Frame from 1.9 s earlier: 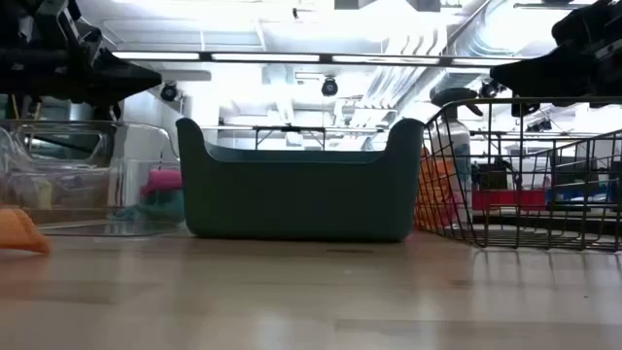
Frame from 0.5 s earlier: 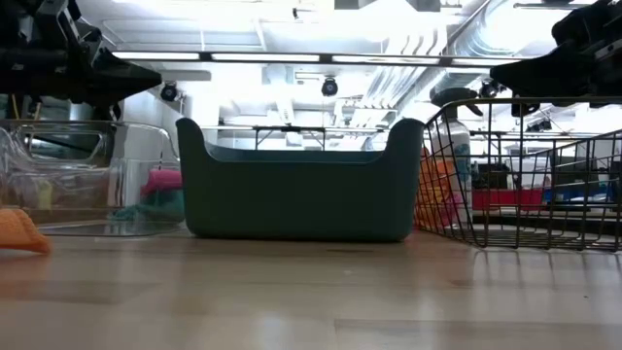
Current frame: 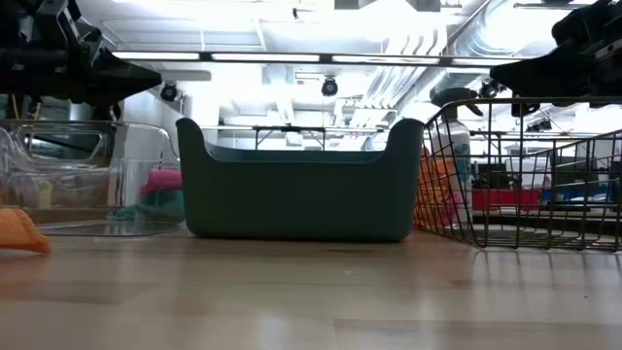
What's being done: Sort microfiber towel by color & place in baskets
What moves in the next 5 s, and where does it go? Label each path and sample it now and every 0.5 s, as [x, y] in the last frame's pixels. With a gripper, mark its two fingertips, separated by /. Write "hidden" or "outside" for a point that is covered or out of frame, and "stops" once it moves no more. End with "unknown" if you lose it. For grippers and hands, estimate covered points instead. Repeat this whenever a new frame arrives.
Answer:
teal microfiber towel: [175, 206] [175, 206] [175, 206] [175, 206] [175, 206] [175, 206] [175, 206] [175, 206] [174, 207] [173, 208] [186, 192]
robot's left gripper: [161, 81]/[161, 81] [161, 81]/[161, 81] [161, 81]/[161, 81] [161, 81]/[161, 81] [161, 81]/[161, 81] [153, 6]/[153, 6] [242, 85]/[242, 83] [192, 167]/[204, 163] [189, 181]/[202, 179] [190, 196]/[198, 198] [207, 160]/[207, 160]

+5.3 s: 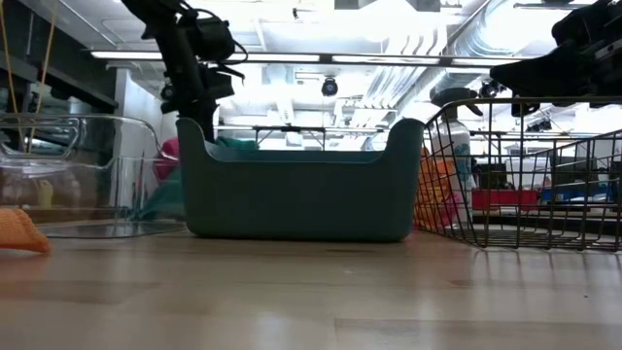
pink microfiber towel: [185, 163] [177, 190] [176, 191] [174, 192] [173, 193] [173, 193] [196, 146] [180, 24] [91, 92] [102, 151] [111, 171]
teal microfiber towel: [194, 183] [175, 204] [173, 205] [172, 206] [170, 207] [170, 207] [170, 207] [170, 207] [170, 207] hidden hidden
robot's left gripper: [210, 143]/[210, 143] [192, 186]/[194, 186] [188, 175]/[192, 176] [183, 177]/[187, 177] [181, 185]/[185, 185] [178, 193]/[179, 193] [213, 103]/[213, 103] outside [128, 6]/[128, 6] [129, 76]/[129, 76] [145, 105]/[145, 104]

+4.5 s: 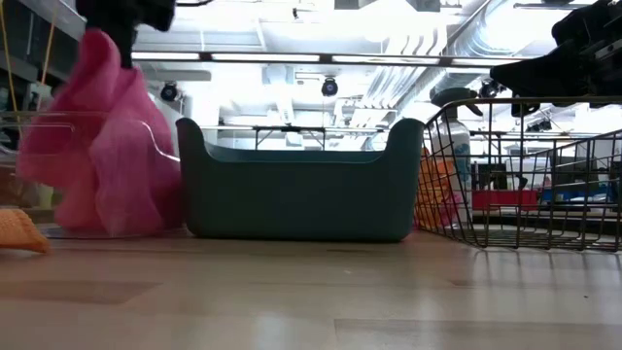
pink microfiber towel: [102, 151] [111, 171] [117, 183] stops
orange microfiber towel: [420, 187] [420, 187] [420, 187] [420, 187] [420, 187] [420, 187] [420, 187] [420, 187] [406, 173] [383, 151] [294, 36]
robot's left gripper: [129, 76]/[129, 76] [145, 105]/[145, 104] [166, 107]/[169, 97] [239, 41]/[244, 21] [253, 12]/outside [251, 24]/[256, 7] [232, 24]/[235, 5] [220, 12]/outside [221, 13]/outside [221, 15]/outside [223, 16]/[228, 2]
robot's right gripper: [491, 76]/[491, 76] [491, 76]/[491, 76] [491, 76]/[491, 76] [477, 90]/[477, 90] [511, 4]/[511, 4] [390, 42]/[390, 42] [380, 123]/[394, 123] [390, 163]/[402, 157] [403, 168]/[412, 162] [368, 97]/[368, 97] outside

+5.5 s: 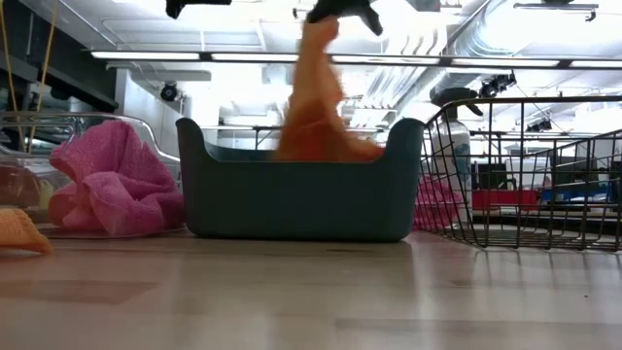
pink microfiber towel: [428, 205] [428, 205] [428, 205] [428, 205] [428, 205] [428, 206] [428, 207] [429, 209] [431, 212] [384, 190] [214, 24]
orange microfiber towel: [319, 119] [311, 156] hidden hidden hidden hidden hidden hidden hidden hidden hidden
metal wire basket: [535, 175] [535, 175] [535, 175] [535, 175] [535, 175] [540, 173] [544, 172] stops
robot's left gripper: [232, 2]/outside outside [232, 0]/outside [238, 11]/outside [240, 14]/outside [240, 13]/outside [240, 14]/[244, 1] [240, 14]/[244, 1] [239, 15]/[244, 2] outside outside
robot's right gripper: [306, 23]/[306, 23] [316, 102]/[317, 104] [390, 52]/[399, 97] [319, 114]/[336, 131] [358, 145]/[374, 144] [405, 180]/[424, 173] [414, 182]/[432, 173] [416, 185]/[434, 177] [440, 204]/[448, 199] [366, 140]/[366, 140] outside

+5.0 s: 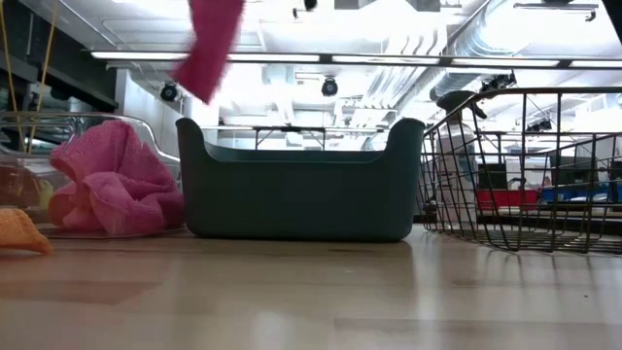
pink microfiber towel: [214, 24] [167, 33] [159, 81] [141, 124] [126, 145] [118, 158] stops
robot's left gripper: outside outside outside outside outside [240, 70]/[248, 60] [199, 186]/[212, 181] [202, 191]/[216, 188] [197, 195]/[212, 192] [189, 212]/[204, 210] [216, 196]/[216, 196]
robot's right gripper: outside outside [166, 1]/[166, 1] [156, 39]/[161, 50] [192, 24]/[209, 58] [323, 15]/[338, 31] [348, 16]/[366, 28] [348, 28]/[366, 38] stops

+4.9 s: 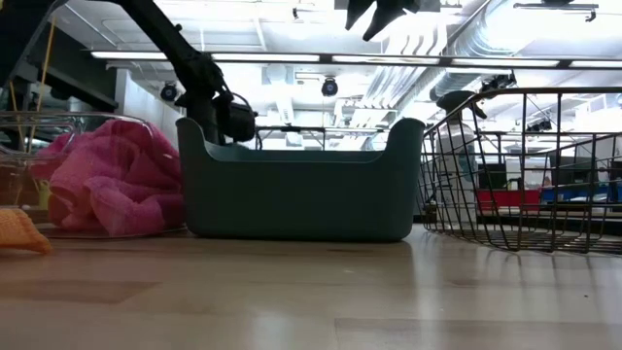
teal microfiber towel: [216, 185] [264, 131] [352, 39] [468, 83] [502, 176] [505, 208] [505, 208] [501, 208] [493, 208] stops
metal wire basket: [549, 172] [549, 172] [549, 172] [549, 172] [549, 172] [549, 172] [549, 172] [546, 172] [538, 173] stops
robot's left gripper: [208, 209]/[208, 209] [259, 85]/[259, 85] outside outside [459, 66]/[465, 52] [373, 69]/[378, 50] outside outside outside outside outside
robot's right gripper: [348, 30]/[365, 40] [355, 28]/[374, 33] outside outside outside [448, 15]/[465, 34] outside outside outside outside outside

